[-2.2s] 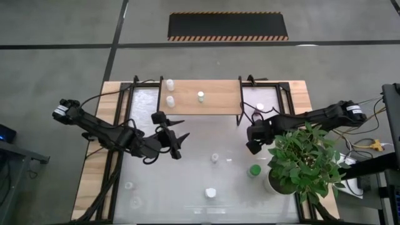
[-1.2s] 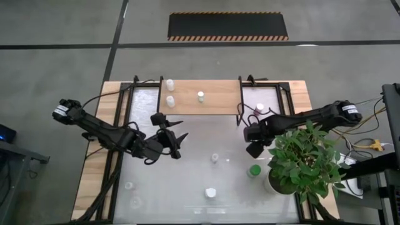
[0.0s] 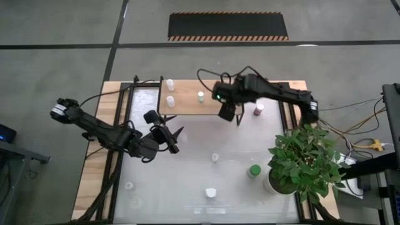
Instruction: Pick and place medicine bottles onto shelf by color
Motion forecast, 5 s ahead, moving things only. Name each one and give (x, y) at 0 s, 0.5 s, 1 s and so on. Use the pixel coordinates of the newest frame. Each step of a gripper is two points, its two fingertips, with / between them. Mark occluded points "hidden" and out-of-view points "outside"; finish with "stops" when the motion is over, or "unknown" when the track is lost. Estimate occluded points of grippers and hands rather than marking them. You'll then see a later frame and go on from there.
robot's left gripper: (177, 116)/(183, 126) (170, 112)/(177, 121) (170, 112)/(177, 122) (170, 112)/(177, 122) (170, 112)/(177, 122) (170, 112)/(177, 122) (170, 112)/(177, 122) (170, 112)/(177, 122) (170, 112)/(177, 122) (177, 119)/(182, 130) (188, 138)/(191, 149)
robot's right gripper: (227, 104)/(231, 96) (225, 103)/(228, 96) (223, 103)/(227, 93) (223, 97)/(227, 90) (226, 97)/(226, 97) (229, 86)/(229, 86) (228, 88)/(228, 88) (227, 86)/(227, 86) (227, 83)/(227, 83) (229, 98)/(229, 98) (229, 119)/(229, 118)

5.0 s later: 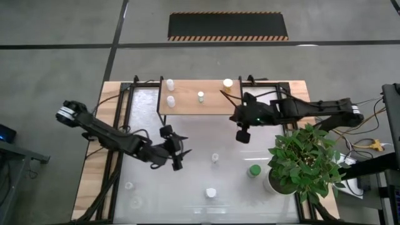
robot's left gripper: (188, 138)/(191, 149) (187, 134)/(192, 143) (181, 130)/(186, 138) (182, 132)/(185, 137) (189, 138)/(191, 142) (198, 117)/(201, 122) (186, 100)/(190, 104) (185, 97)/(189, 100) (184, 96)/(189, 100) (184, 95)/(190, 99) (188, 110)/(192, 117)

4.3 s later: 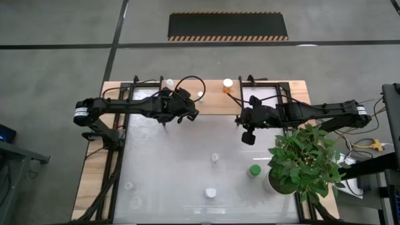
robot's left gripper: (184, 96)/(189, 100) (189, 99)/(193, 104) (183, 128)/(187, 134) (158, 146)/(163, 151) (144, 148)/(151, 155) (147, 150)/(153, 154) (160, 138)/(164, 143) (156, 135)/(164, 142) (159, 136)/(166, 143) (165, 139)/(168, 142) (184, 141)/(187, 146)
robot's right gripper: (234, 121)/(234, 121) (234, 121)/(234, 121) (233, 124)/(235, 118) (234, 127)/(236, 118) (234, 127)/(236, 118) (234, 127)/(236, 118) (234, 127)/(236, 118) (234, 127)/(236, 118) (234, 128)/(236, 118) (234, 127)/(236, 118) (229, 134)/(230, 124)

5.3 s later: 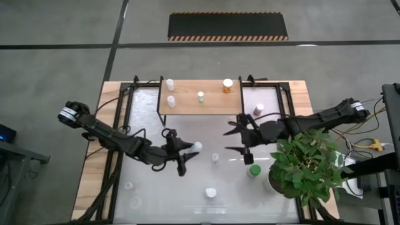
white medicine bottle: (195, 148) (204, 151) (206, 149) (206, 149) (215, 146) (216, 146) (216, 146) (217, 145) (217, 144) (216, 141) (214, 142)
robot's left gripper: (196, 146)/(198, 151) (207, 148)/(208, 154) (208, 145)/(210, 151) (208, 144)/(210, 152) (203, 140)/(206, 153) (205, 143)/(207, 154) (206, 137)/(207, 148) (214, 138)/(214, 148) (214, 134)/(215, 143) stops
robot's right gripper: (224, 147)/(223, 136) (213, 154)/(211, 143) (208, 155)/(207, 144) (207, 152)/(206, 146) (216, 150)/(214, 143) (215, 145)/(213, 145) (218, 150)/(217, 153) (218, 147)/(216, 151) (218, 147)/(215, 151) (216, 145)/(214, 149) (215, 146)/(212, 150)

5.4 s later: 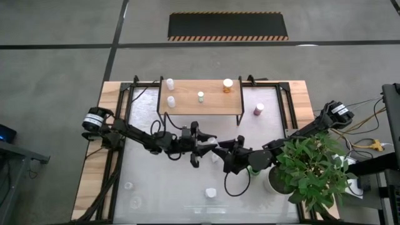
white medicine bottle: (213, 142) (207, 135) (193, 117) (189, 105) stops
robot's left gripper: (216, 137)/(217, 143) (214, 133)/(214, 139) (195, 112)/(199, 116) (189, 99)/(194, 102) (189, 99)/(194, 101) (187, 97)/(195, 101) (185, 100)/(193, 106) (184, 123)/(189, 133) (174, 118)/(180, 127) (168, 115)/(174, 125) (168, 115)/(174, 125)
robot's right gripper: (215, 144)/(212, 149) (220, 138)/(217, 139) (223, 133)/(221, 132) (223, 134)/(222, 131) (223, 134)/(222, 131) (223, 134)/(222, 130) (214, 141)/(216, 131) (209, 125)/(209, 123) (192, 106)/(192, 106) (188, 103)/(188, 103) (189, 103)/(189, 103)

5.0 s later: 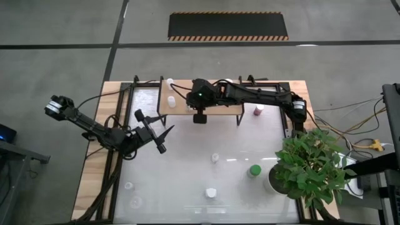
robot's left gripper: (168, 115)/(174, 125) (167, 114)/(173, 124) (167, 114)/(173, 124) (167, 114)/(173, 124) (172, 120)/(176, 131) (192, 144)/(194, 156) (202, 153)/(204, 165) (202, 153)/(203, 165) (202, 153)/(203, 165) (201, 153)/(203, 165) (196, 148)/(198, 161)
robot's right gripper: (189, 103)/(189, 103) (187, 100)/(187, 100) (189, 109)/(189, 109) (188, 104)/(188, 104) (189, 122)/(189, 122) (202, 149)/(202, 149) (212, 161)/(212, 161) (222, 169)/(222, 169) (230, 180)/(228, 179) (223, 185)/(217, 176) (213, 197)/(208, 188)

